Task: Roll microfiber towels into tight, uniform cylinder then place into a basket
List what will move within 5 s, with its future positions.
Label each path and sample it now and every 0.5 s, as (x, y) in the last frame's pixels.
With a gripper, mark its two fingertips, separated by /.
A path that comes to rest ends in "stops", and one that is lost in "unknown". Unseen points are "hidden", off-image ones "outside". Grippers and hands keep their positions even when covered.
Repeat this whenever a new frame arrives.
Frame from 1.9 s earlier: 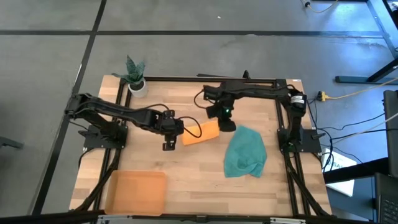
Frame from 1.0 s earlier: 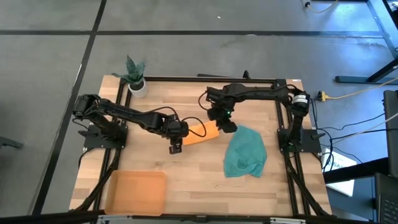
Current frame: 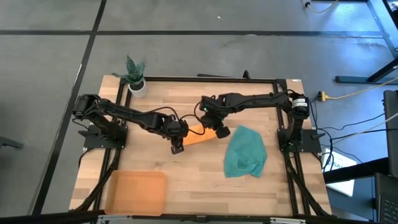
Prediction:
rolled orange towel: (200, 133) (200, 133) (200, 133) (200, 133) (200, 133) (200, 132) (200, 132) (200, 132) (196, 129) (190, 127) (181, 128)
robot's left gripper: (181, 135)/(182, 139) (181, 135)/(182, 139) (181, 135)/(182, 139) (181, 135)/(182, 139) (181, 136)/(182, 140) (181, 136)/(182, 140) (181, 136)/(182, 140) (181, 136)/(182, 140) (179, 133)/(181, 137) (167, 128)/(169, 131) (153, 122)/(155, 126)
robot's right gripper: (210, 129)/(207, 124) (207, 134)/(205, 129) (206, 132)/(203, 128) (205, 135)/(200, 128) (202, 134)/(198, 126) (203, 135)/(199, 128) (203, 136)/(200, 130) (203, 135)/(202, 132) (202, 133)/(202, 133) (192, 126)/(192, 126) (184, 129)/(184, 128)

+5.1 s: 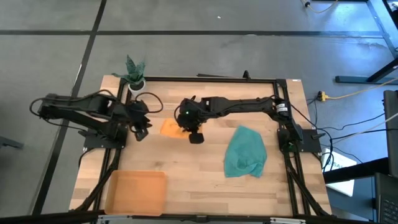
rolled orange towel: (180, 128) (167, 138) (162, 138) (148, 143) (142, 153) (138, 165) (141, 173) (145, 176) (147, 173) (149, 170) (153, 170)
orange plastic basket: (136, 193) (136, 193) (136, 193) (136, 193) (136, 193) (136, 193) (137, 193) (139, 192) (145, 189) (150, 185) (152, 184)
robot's left gripper: (150, 122)/(152, 125) (140, 123)/(141, 127) (136, 123)/(137, 127) (130, 123)/(130, 127) (126, 123)/(126, 127) stops
robot's right gripper: (183, 131)/(183, 130) (172, 139)/(172, 138) (169, 140)/(169, 139) (151, 142)/(151, 141) (147, 157)/(147, 156) (142, 167)/(142, 166) (145, 174)/(145, 174) (151, 177)/(151, 176) (160, 173)/(159, 172) stops

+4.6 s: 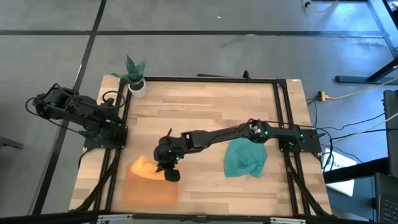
rolled orange towel: (150, 169) (154, 170) (158, 170) (159, 171) stops
robot's right gripper: (157, 171)/(157, 170) (162, 173)/(162, 172) (164, 172)/(164, 171) (165, 171)/(164, 171) (164, 172)/(163, 170) (164, 172)/(162, 170) (164, 173)/(162, 169) (160, 173)/(158, 166) (166, 170)/(165, 164) (168, 170)/(167, 164) (166, 163)/(166, 156)

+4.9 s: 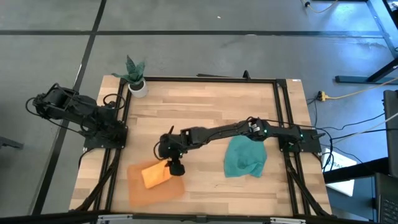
rolled orange towel: (159, 174) (157, 175) (154, 176) (151, 178) (148, 179) stops
orange plastic basket: (155, 183) (153, 184) (150, 186) (147, 187) (142, 188) stops
robot's left gripper: (124, 129)/(122, 134) (124, 129)/(122, 133) (124, 128)/(123, 133) (124, 130)/(122, 134) (123, 130)/(121, 134) (132, 126)/(130, 130) (151, 131)/(149, 136) (157, 134)/(156, 139) stops
robot's right gripper: (165, 167)/(164, 160) (182, 149)/(183, 142) (186, 162)/(186, 155) (173, 176)/(174, 169) (172, 178)/(172, 172) (190, 156)/(190, 149) (209, 142)/(211, 134) (238, 145)/(242, 139) (253, 168)/(258, 163) (258, 168)/(262, 163) (258, 167)/(262, 162)

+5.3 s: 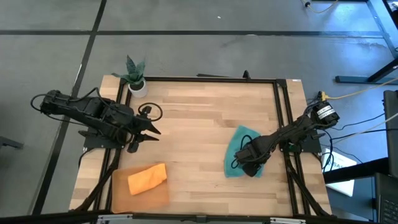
teal microfiber towel: (245, 153) (240, 150) (235, 146) (231, 143) (230, 140) (230, 140) (230, 140) (230, 140) (230, 140) (229, 140) (218, 130)
robot's left gripper: (160, 134)/(159, 139) (160, 134)/(159, 139) (165, 137)/(163, 142) (172, 139)/(171, 144) (197, 135)/(198, 140) (205, 138)/(205, 142) (204, 135)/(205, 139) (202, 139)/(202, 143) (200, 142)/(201, 146) (200, 142)/(200, 142) (192, 124)/(192, 124)
robot's right gripper: (258, 167)/(262, 162) (253, 169)/(253, 168) (235, 153)/(235, 153) (226, 136)/(226, 136) (224, 130)/(224, 129) (224, 131)/(224, 131) (224, 131)/(224, 131) (224, 131)/(224, 131) (224, 131)/(224, 131) (226, 131)/(226, 131) (231, 126)/(231, 125)

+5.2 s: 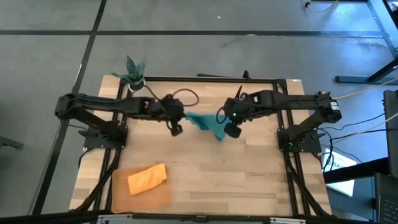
teal microfiber towel: (211, 124) (209, 113) (216, 108) (218, 107) (217, 105) (217, 100) (217, 97) (216, 95) stops
robot's left gripper: (186, 116)/(186, 116) (175, 98)/(175, 98) (177, 102)/(177, 102) (190, 111)/(190, 113) (207, 119)/(207, 122) (219, 120)/(219, 123) (217, 116)/(219, 119) (219, 114)/(221, 116) (221, 113)/(223, 116) stops
robot's right gripper: (230, 117)/(230, 117) (231, 97)/(231, 96) (226, 94)/(226, 94) (226, 94)/(226, 94) (223, 90)/(223, 89) (223, 81)/(223, 81) (223, 71)/(223, 71) stops

